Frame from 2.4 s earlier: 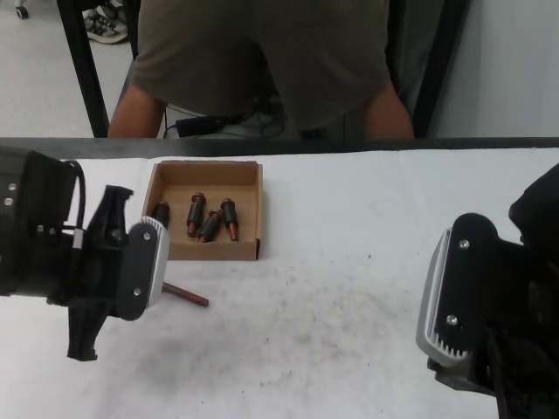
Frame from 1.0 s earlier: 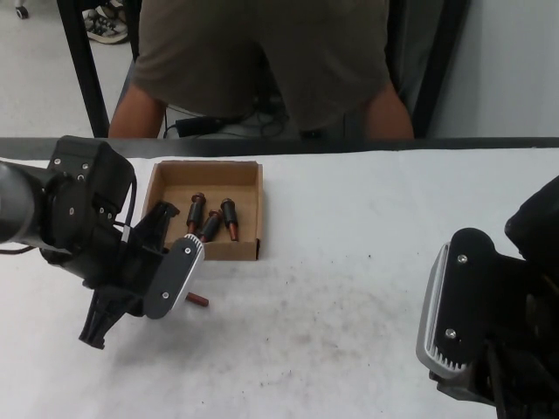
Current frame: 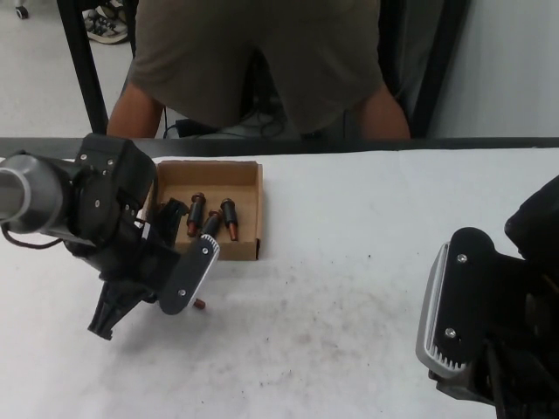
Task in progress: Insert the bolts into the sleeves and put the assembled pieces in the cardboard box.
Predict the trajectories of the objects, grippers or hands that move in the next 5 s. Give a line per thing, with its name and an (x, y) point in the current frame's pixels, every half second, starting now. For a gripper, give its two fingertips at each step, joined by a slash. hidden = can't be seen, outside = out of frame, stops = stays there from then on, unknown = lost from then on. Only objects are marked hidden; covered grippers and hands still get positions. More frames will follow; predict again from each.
copper-colored bolt: (176, 293) hidden hidden hidden hidden (207, 417) (207, 417) (207, 417) hidden hidden hidden
left gripper: (174, 284)/(166, 298) (184, 323)/(173, 332) (195, 361)/(179, 366) (195, 380)/(174, 386) (211, 344)/(184, 371) (198, 314)/(198, 373) (160, 350)/(208, 405) (167, 386)/(222, 409) (184, 412)/(226, 417) (191, 416)/(216, 417) (195, 417)/(209, 417)

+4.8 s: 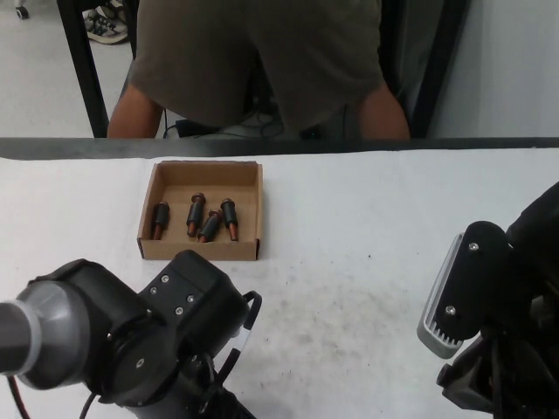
copper-colored bolt: hidden hidden (249, 283) (218, 158) (211, 130) (210, 127) (215, 128) (222, 130) (223, 136) (224, 158) (226, 178)
black sleeve: (448, 379) (448, 379) (394, 359) (291, 269) (256, 235) (238, 215) (229, 202) (231, 198) (234, 194) (238, 207) (240, 221)
left gripper: (196, 417)/(211, 417) (193, 415)/(208, 417) (255, 266)/(266, 278) (227, 139)/(234, 147) (220, 110)/(227, 117) (219, 106)/(226, 113) (223, 106)/(231, 113) (231, 110)/(238, 117) (231, 118)/(238, 125) (230, 142)/(237, 149) (231, 161)/(238, 169)
right gripper: (440, 377)/(445, 392) (440, 377)/(445, 392) (384, 354)/(390, 370) (282, 265)/(282, 276) (248, 231)/(246, 241) (231, 210)/(228, 220) (221, 197)/(217, 207) (223, 193)/(219, 201) (226, 190)/(222, 197) (230, 203)/(226, 212) (232, 217)/(228, 228)

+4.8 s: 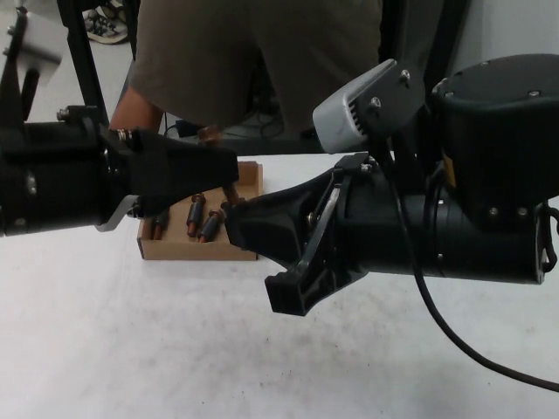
copper-colored bolt: (225, 177) (227, 178) (224, 182) (231, 219) (228, 222) (199, 203) (176, 190) (178, 208) (180, 226) stops
black sleeve: (240, 222) (239, 220) (233, 209) (225, 207) (222, 209) (194, 192) (173, 182) (176, 202) (180, 223) stops
left gripper: (230, 161)/(237, 168) (232, 162)/(239, 170) (230, 163)/(238, 171) (222, 151)/(243, 156) (203, 111)/(216, 110) outside outside outside outside (17, 333)/(0, 415) (58, 368)/(35, 417)
right gripper: (232, 217)/(228, 229) (231, 216)/(227, 226) (224, 206)/(220, 215) (215, 203)/(210, 212) (214, 204)/(209, 214) (193, 188)/(186, 195) (178, 177)/(170, 182) (191, 187)/(181, 193) (204, 197)/(191, 204) (223, 145)/(204, 165) (290, 310)/(280, 377)

